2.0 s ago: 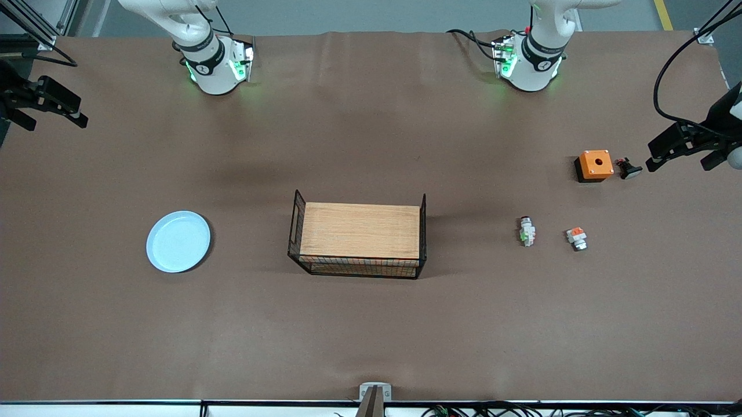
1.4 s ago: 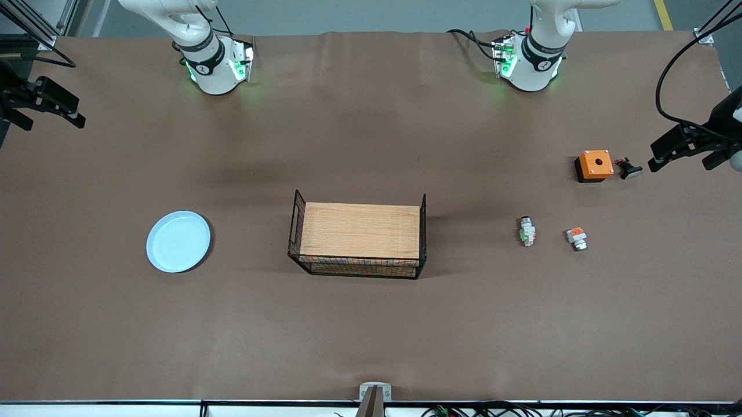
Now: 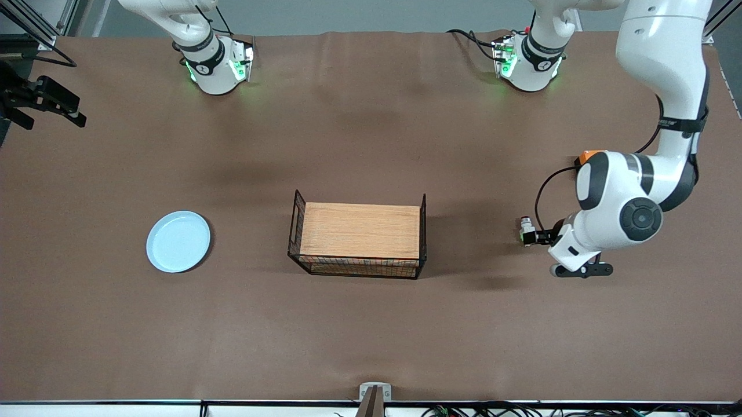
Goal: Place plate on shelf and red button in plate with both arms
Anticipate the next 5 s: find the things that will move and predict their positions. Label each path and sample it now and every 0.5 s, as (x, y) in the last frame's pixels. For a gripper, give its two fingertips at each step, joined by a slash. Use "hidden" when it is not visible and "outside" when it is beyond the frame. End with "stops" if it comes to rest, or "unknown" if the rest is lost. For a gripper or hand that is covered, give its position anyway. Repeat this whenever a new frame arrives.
light blue plate: (179, 241) (179, 241) (179, 241) (179, 241) (179, 241) (179, 241) (179, 241) (179, 241) (176, 241) (164, 236) (149, 230)
red button with white-green body: (526, 231) (526, 231) (526, 231) (526, 231) (525, 231) (531, 233) (541, 235) (545, 240) (538, 246) (534, 247) (530, 248)
robot's left gripper: (528, 241)/(561, 239) (516, 240)/(547, 239) (514, 238)/(542, 238) (518, 239)/(535, 239) (519, 238)/(530, 238) (524, 241)/(535, 241) (537, 246)/(548, 244) (546, 254)/(557, 250) (543, 262)/(551, 254) (536, 263)/(542, 253) (535, 263)/(540, 252)
robot's right gripper: (34, 125)/(83, 123) (29, 124)/(78, 122) (39, 137)/(86, 135) (57, 180)/(100, 180) (87, 215)/(125, 215) (108, 233)/(141, 234) (131, 241)/(160, 241) (132, 240)/(159, 239) (144, 242)/(150, 241) (141, 240)/(144, 240) (112, 228)/(114, 228)

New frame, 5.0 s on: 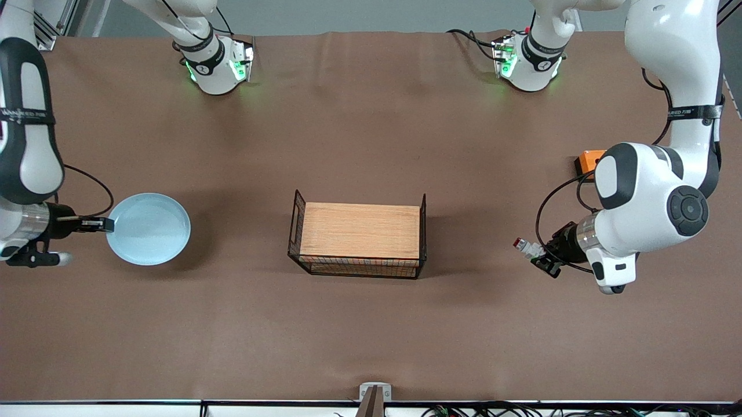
light blue plate: (148, 229) (175, 205) (207, 180) (245, 172) (308, 175) (339, 178) (368, 185) (370, 199) (365, 206) (360, 213) (354, 224)
red button with white-green body: (530, 248) (529, 248) (529, 248) (529, 248) (533, 248) (534, 232) (527, 221) (506, 216) (497, 214) stops
robot's left gripper: (535, 263)/(540, 252) (534, 263)/(539, 253) (533, 263)/(539, 253) (533, 263)/(539, 253) (542, 266)/(547, 256) (559, 244)/(563, 232) (537, 237)/(540, 223) (513, 229)/(514, 215) (507, 228)/(508, 214) stops
robot's right gripper: (110, 227)/(113, 227) (126, 202)/(129, 203) (168, 158)/(171, 160) (216, 137)/(217, 140) (294, 131)/(295, 134) (338, 138)/(339, 141) (366, 149)/(366, 152) (371, 165)/(371, 168) (366, 171)/(365, 174) (363, 179)/(362, 181) (357, 190)/(356, 192)

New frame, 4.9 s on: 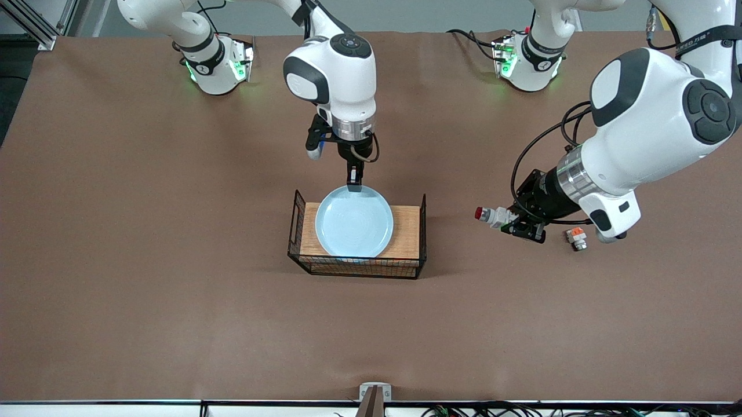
red button with white-green body: (494, 217) (476, 211) (447, 198) (427, 190) (415, 188) (409, 190) (382, 199) (364, 212) (358, 220) stops
robot's left gripper: (505, 230)/(506, 216) (494, 228)/(495, 213) (457, 211)/(459, 196) (429, 198)/(432, 184) (427, 199)/(429, 185) (423, 202)/(425, 188) (394, 210)/(396, 197) (371, 221)/(372, 209) (366, 230)/(368, 219) (365, 237)/(369, 214) (380, 227)/(385, 191)
robot's right gripper: (357, 190)/(357, 192) (357, 191)/(356, 193) (356, 187)/(354, 201) (359, 179)/(354, 205) (355, 185)/(351, 212) (332, 181)/(338, 214) (252, 170)/(282, 197) (117, 171)/(162, 183) (23, 169)/(72, 172) stops

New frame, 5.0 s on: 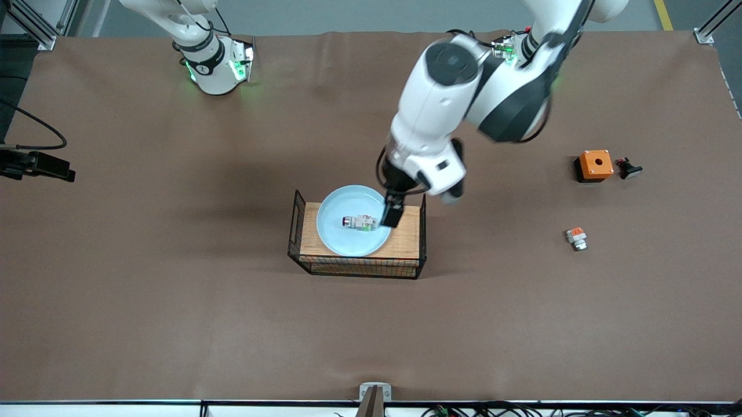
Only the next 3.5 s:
robot's left gripper: (383, 224)/(387, 189) (483, 187)/(495, 147) (567, 175)/(592, 141) (629, 152)/(664, 134) (660, 163)/(698, 149) (674, 168)/(714, 154) (658, 169)/(706, 163) (643, 168)/(693, 169)
robot's right gripper: (23, 174)/(72, 177) (27, 151)/(76, 151) (35, 133)/(83, 132) (46, 129)/(92, 130) (42, 130)/(89, 131) (38, 132)/(84, 133) stops

